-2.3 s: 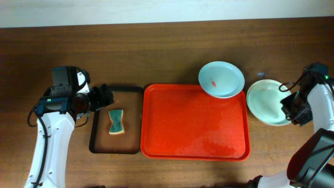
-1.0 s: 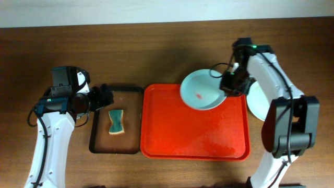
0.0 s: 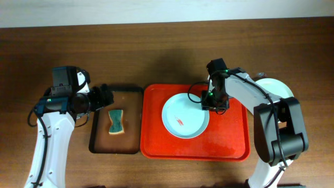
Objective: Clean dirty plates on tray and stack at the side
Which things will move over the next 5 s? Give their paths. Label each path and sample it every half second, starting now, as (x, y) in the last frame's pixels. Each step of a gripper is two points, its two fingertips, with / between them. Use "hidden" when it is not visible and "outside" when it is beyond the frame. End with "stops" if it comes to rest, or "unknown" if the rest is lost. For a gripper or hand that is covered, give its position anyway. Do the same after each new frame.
light blue plate: (185, 115) (188, 109) (188, 109) (186, 111) (184, 113) (182, 115) (182, 115) (182, 115) (181, 115) (176, 115) (172, 115)
green and yellow sponge: (116, 122) (116, 122) (116, 122) (116, 122) (116, 122) (116, 122) (116, 122) (119, 116) (121, 109) (138, 101) (159, 109)
robot's left gripper: (89, 105)/(112, 95) (89, 105)/(112, 95) (89, 105)/(112, 95) (89, 105)/(112, 95) (89, 105)/(112, 95) (111, 120)/(122, 118) (113, 119)/(119, 118) (114, 125)/(119, 124) (124, 112)/(124, 112) (138, 97)/(138, 97) (165, 112)/(165, 112)
robot's right gripper: (203, 109)/(210, 110) (208, 113)/(211, 113) (208, 108)/(212, 108) (208, 116)/(209, 116) (204, 119)/(204, 119) (204, 119)/(204, 119) (204, 119)/(204, 119) (204, 119)/(204, 119) (199, 119)/(203, 119) (197, 119)/(197, 119) (190, 117)/(198, 118)

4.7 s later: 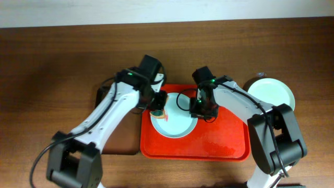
green and yellow sponge: (159, 108) (159, 110) (163, 113) (160, 104) (163, 114) (165, 115) (149, 118) (131, 120) (124, 125) stops
robot's left gripper: (159, 106)/(159, 106) (164, 110)/(164, 110) (161, 113)/(161, 113) (158, 101)/(158, 101) (170, 119)/(170, 119) (164, 114)/(164, 114) (159, 110)/(159, 110) (142, 109)/(142, 109) (122, 126)/(124, 126) (84, 101)/(109, 90) (82, 102)/(106, 90)

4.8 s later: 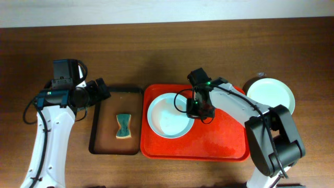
light blue plate: (171, 115) (169, 103) (143, 92) (118, 81) (107, 76) (109, 77) (131, 77) (211, 87) (286, 106) (278, 103) (270, 100)
robot's left gripper: (81, 102)/(106, 90) (82, 102)/(106, 90) (81, 102)/(106, 90) (67, 113)/(88, 96) stops
robot's right gripper: (192, 117)/(194, 117) (193, 107)/(193, 107) (156, 98)/(156, 98) (142, 66)/(142, 66) (124, 69)/(125, 69) (125, 69)/(125, 69) (153, 71)/(153, 71) (252, 90)/(252, 90) (301, 126)/(301, 126) (257, 116)/(272, 124) (208, 113)/(232, 112)

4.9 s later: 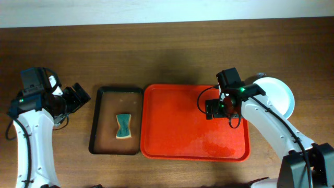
robot's left gripper: (67, 113)/(88, 96) (67, 113)/(88, 96) (67, 113)/(88, 96) (67, 113)/(88, 96) (67, 113)/(88, 96) (67, 113)/(88, 96) (87, 102)/(113, 92) (80, 103)/(109, 107) (91, 118)/(118, 119) (86, 119)/(114, 118) (86, 119)/(114, 118)
robot's right gripper: (208, 113)/(232, 112) (211, 106)/(236, 105) (261, 148)/(293, 140) (242, 109)/(270, 104) (226, 117)/(253, 112) stops

